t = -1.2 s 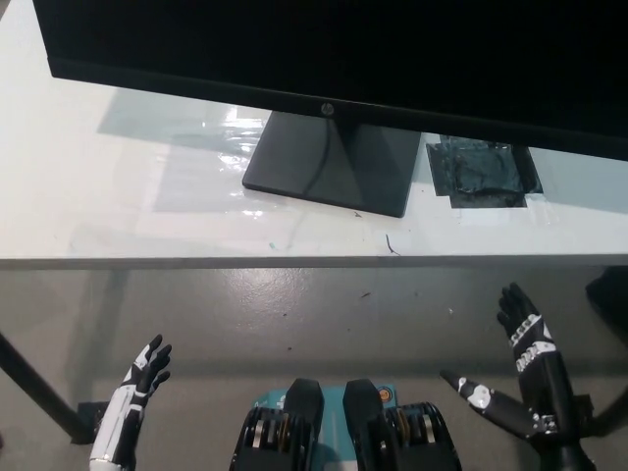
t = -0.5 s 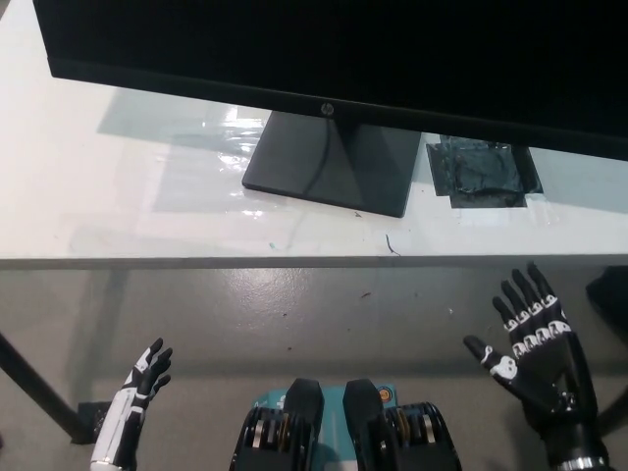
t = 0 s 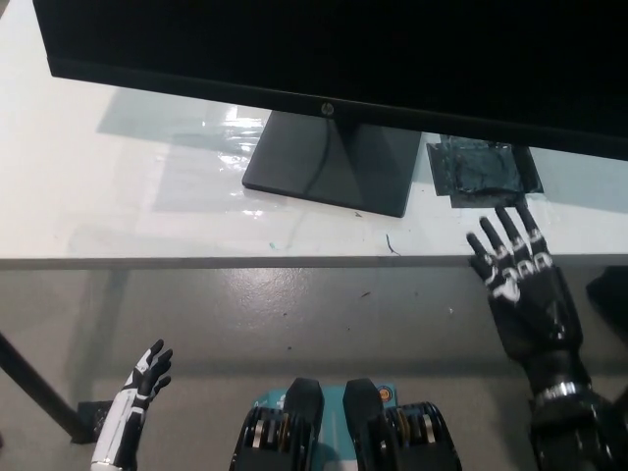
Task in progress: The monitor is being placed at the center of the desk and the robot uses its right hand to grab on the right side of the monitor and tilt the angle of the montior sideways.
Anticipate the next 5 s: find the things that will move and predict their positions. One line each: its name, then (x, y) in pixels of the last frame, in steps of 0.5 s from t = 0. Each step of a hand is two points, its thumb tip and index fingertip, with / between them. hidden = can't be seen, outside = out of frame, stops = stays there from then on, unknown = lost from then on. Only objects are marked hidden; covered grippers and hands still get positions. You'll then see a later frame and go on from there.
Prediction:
black HP monitor: (339, 75) (339, 75) (339, 75) (339, 75) (339, 75) (337, 74) (333, 73) (327, 70) (322, 67) (319, 64) (318, 63)
left robot hand: (162, 340)/(172, 350) (164, 340)/(174, 351) (165, 340)/(175, 351) (166, 339)/(176, 350) (166, 339)/(176, 350) (166, 339)/(176, 349) (166, 338)/(176, 348) (167, 334)/(177, 344) (168, 328)/(178, 338) (169, 324)/(179, 333) (173, 316)/(182, 327)
right robot hand: (472, 260)/(519, 203) (485, 164)/(483, 150) (463, 161)/(443, 161) (443, 175)/(429, 174) (454, 138)/(438, 145) (463, 104)/(445, 122) (460, 88)/(445, 112) (455, 79)/(444, 104) (453, 69)/(443, 97) (452, 59)/(444, 91) (451, 54)/(445, 87)

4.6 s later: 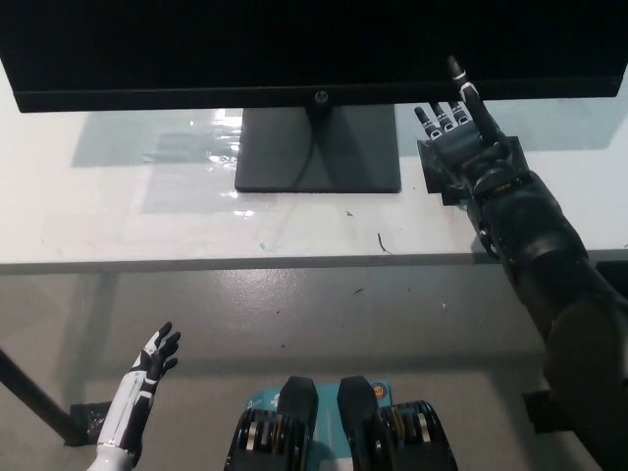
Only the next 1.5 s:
right robot hand: (451, 57)/(444, 89) (451, 54)/(445, 87) (456, 157)/(465, 132) (518, 270)/(544, 217)

